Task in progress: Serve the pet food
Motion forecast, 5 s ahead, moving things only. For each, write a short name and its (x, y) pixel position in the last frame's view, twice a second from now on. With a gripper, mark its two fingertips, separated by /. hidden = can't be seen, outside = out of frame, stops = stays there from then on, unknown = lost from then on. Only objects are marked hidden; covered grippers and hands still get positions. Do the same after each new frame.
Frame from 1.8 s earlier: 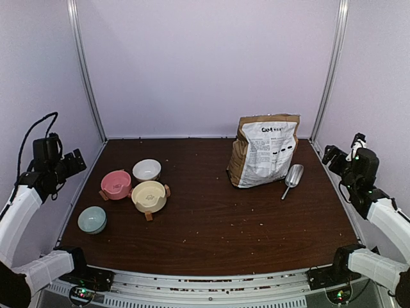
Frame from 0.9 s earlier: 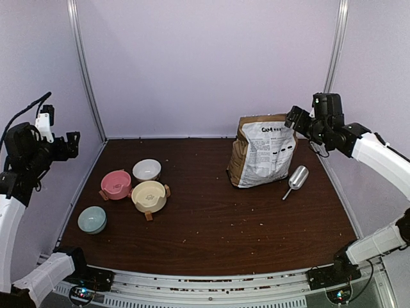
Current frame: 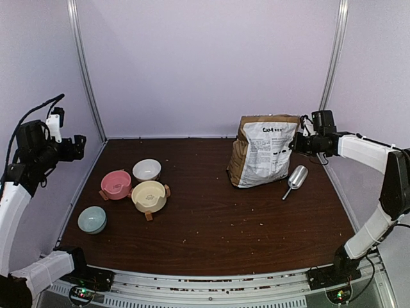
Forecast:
brown and white pet food bag: (264, 152) (254, 155) (242, 174) (235, 184) (236, 185) (235, 187) (231, 195) (225, 199) stops
metal scoop: (297, 180) (304, 186) hidden hidden hidden (303, 185) (297, 182) (294, 180) stops
robot's left gripper: (62, 139)/(86, 139) (71, 149)/(94, 148) (71, 148)/(93, 147) (72, 154)/(94, 152) (72, 155)/(94, 154) (72, 156)/(94, 154) (79, 152)/(99, 151) (124, 154)/(141, 155) (153, 153)/(171, 150) (177, 151)/(197, 150) (176, 150)/(196, 149)
robot's right gripper: (289, 146)/(291, 146) (276, 159)/(277, 159) (256, 192)/(257, 192) (231, 179)/(251, 177) (249, 145)/(274, 142) (252, 174)/(262, 171) (250, 176)/(251, 176) (204, 178)/(214, 177) (245, 145)/(261, 150) (233, 161)/(240, 164) (231, 167)/(237, 169)

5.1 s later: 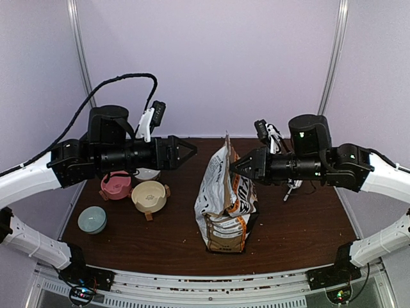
metal scoop: (296, 180) (303, 185) (294, 181) (296, 181) (301, 183) (295, 181) (294, 180) (300, 184) (295, 181) (296, 181) (300, 182)
robot's left gripper: (176, 150)/(196, 149) (175, 151)/(195, 151) (174, 151)/(195, 150) (174, 151)/(195, 150) (174, 151)/(195, 151) (174, 151)/(195, 150) (196, 158)/(217, 159) (218, 165)/(230, 166) (218, 175)/(225, 176) (220, 176)/(225, 176) (223, 178)/(223, 178)
robot's right gripper: (230, 168)/(236, 171) (229, 177)/(231, 178) (229, 177)/(231, 178) (228, 182)/(230, 183) (228, 184)/(230, 185) (224, 186)/(225, 186) stops

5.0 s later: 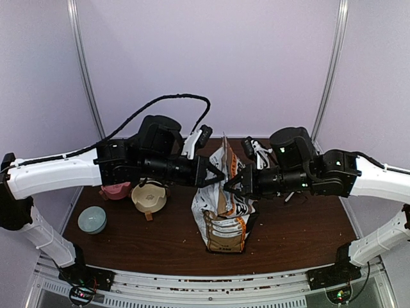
robot's left gripper: (223, 178)/(223, 178) (218, 177)/(219, 177) (198, 162)/(209, 161) (203, 173)/(215, 173) (207, 177)/(217, 177) (212, 178)/(218, 179) (217, 178)/(217, 178) stops
robot's right gripper: (226, 187)/(226, 187) (226, 185)/(226, 185) (213, 185)/(213, 185) (210, 186)/(211, 186) (213, 187)/(213, 187) (215, 189)/(216, 189) (216, 189)/(216, 189) (218, 187)/(219, 187) stops

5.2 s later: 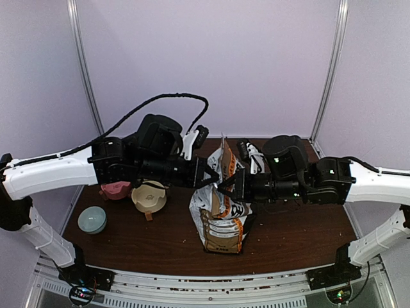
robot's left gripper: (216, 177)/(216, 177) (215, 177)/(215, 177) (214, 177)/(214, 177) (213, 178)/(213, 178) (202, 178)/(202, 178) (203, 173)/(213, 174) (212, 180)/(219, 180) (217, 183)/(221, 184) (219, 184)/(219, 184) (218, 182)/(218, 182) (214, 178)/(215, 178)

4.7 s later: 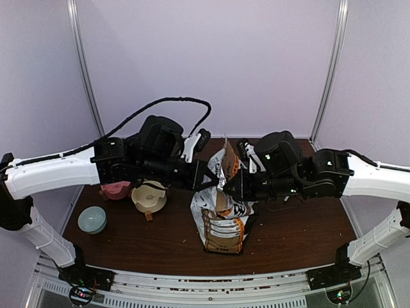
robot's left gripper: (217, 181)/(217, 181) (211, 177)/(218, 177) (206, 180)/(215, 180) (210, 181)/(214, 180) (214, 182)/(215, 182) (206, 180)/(207, 180) (204, 178)/(204, 178) (196, 172)/(201, 172) (198, 150)/(217, 151) (210, 161)/(213, 161) (199, 156)/(200, 156)
robot's right gripper: (226, 188)/(226, 188) (222, 188)/(222, 188) (213, 188)/(213, 188) (212, 188)/(212, 188) (211, 190)/(211, 190) (217, 190)/(217, 190) (221, 189)/(221, 189) (234, 180)/(234, 180) (234, 152)/(256, 156) (230, 155)/(237, 155) (253, 152)/(254, 152)

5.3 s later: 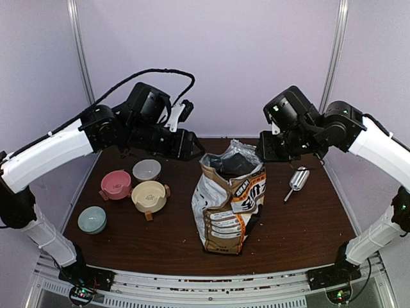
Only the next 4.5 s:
metal scoop: (298, 181) (298, 181) (298, 181) (298, 181) (298, 181) (298, 181) (297, 180) (291, 171) (276, 149) (262, 128)
robot's left gripper: (190, 150)/(204, 152) (148, 142)/(167, 141) (128, 164)/(145, 161) (125, 165)/(142, 162) (125, 166)/(142, 163) (127, 166)/(144, 163) (125, 165)/(142, 162) (120, 160)/(137, 158) (149, 152)/(166, 157) (207, 143)/(227, 152)
robot's right gripper: (257, 151)/(266, 152) (286, 147)/(307, 154) (310, 181)/(324, 189) (304, 183)/(314, 191) (299, 183)/(305, 188) (298, 185)/(302, 188) (300, 185)/(300, 186) (303, 180)/(303, 180) (301, 156)/(301, 157) (269, 131)/(269, 131)

